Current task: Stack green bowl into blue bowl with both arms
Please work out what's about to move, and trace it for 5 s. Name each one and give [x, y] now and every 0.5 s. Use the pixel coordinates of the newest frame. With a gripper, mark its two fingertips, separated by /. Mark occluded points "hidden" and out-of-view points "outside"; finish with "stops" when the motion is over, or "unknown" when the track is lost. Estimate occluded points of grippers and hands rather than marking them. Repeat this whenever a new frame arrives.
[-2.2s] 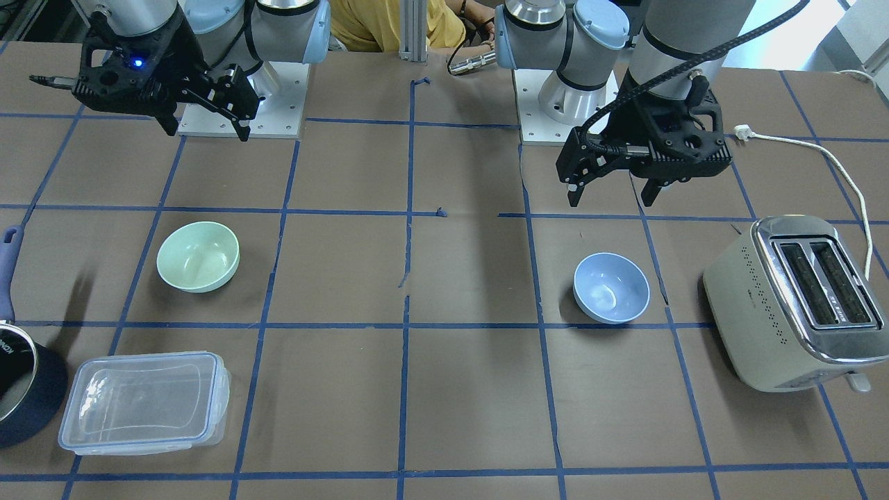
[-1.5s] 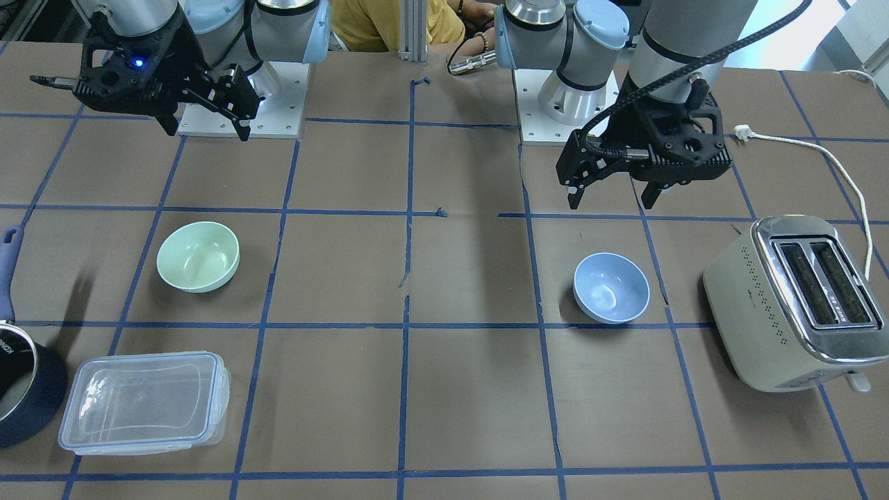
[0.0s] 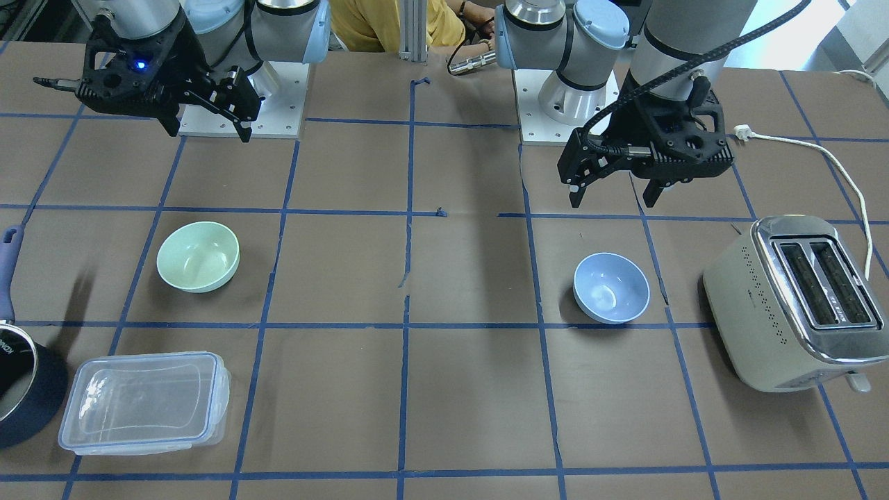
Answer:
green bowl: [197, 257] [197, 257] [197, 257] [197, 257] [197, 257] [197, 257] [197, 257] [197, 257] [197, 257] [215, 256] [237, 254]
blue bowl: [611, 287] [611, 287] [611, 287] [611, 287] [611, 287] [570, 278] [524, 268] [473, 259] [417, 250] [406, 250] [407, 252]
robot's left gripper: [646, 199]/[578, 202] [653, 205]/[586, 204] [691, 235]/[634, 233] [677, 265]/[626, 262] [663, 281]/[623, 280] [633, 285]/[626, 285] [585, 268]/[582, 268] [485, 259]/[482, 259] [442, 243]/[440, 243] [442, 242]/[437, 242] [472, 242]/[432, 244]
robot's right gripper: [247, 139]/[181, 133] [247, 139]/[181, 133] [244, 141]/[178, 135] [236, 180]/[173, 171] [220, 217]/[165, 204] [235, 248]/[184, 236] [243, 269]/[194, 256] [246, 275]/[200, 263] [247, 281]/[210, 271] [233, 277]/[229, 276] [234, 275]/[231, 274]

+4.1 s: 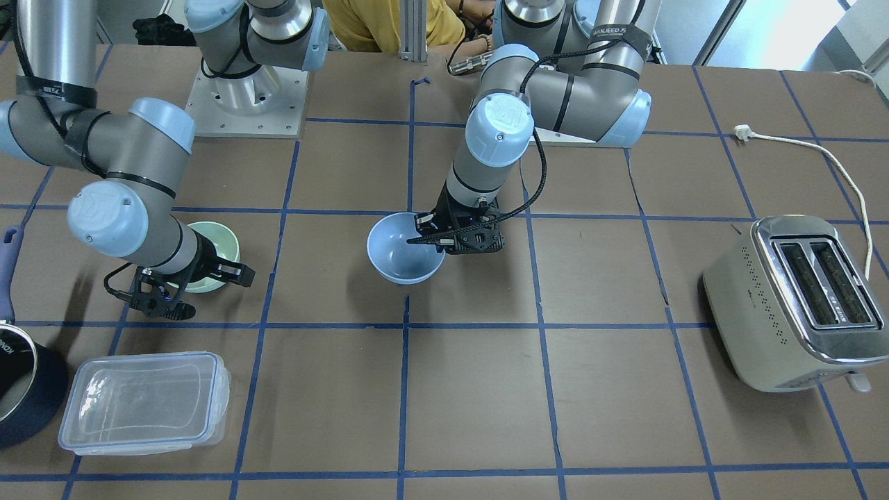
green bowl: [197, 257] [219, 256] [241, 254] [265, 252] [324, 242] [382, 232] [401, 235] [406, 242] stops
robot's left gripper: [440, 242]/[438, 242] [446, 243]/[434, 243] [486, 238]/[437, 242] [591, 210]/[527, 210] [638, 187]/[567, 186] [636, 192]/[565, 190] stops
robot's right gripper: [246, 281]/[212, 272] [233, 277]/[230, 277] [238, 273]/[235, 272] [306, 261]/[303, 259] [395, 245]/[393, 244] [432, 247]/[430, 246] [440, 249]/[437, 247] [444, 252]/[438, 248] [450, 264]/[409, 241] [398, 246]/[342, 233] [322, 198]/[257, 200]

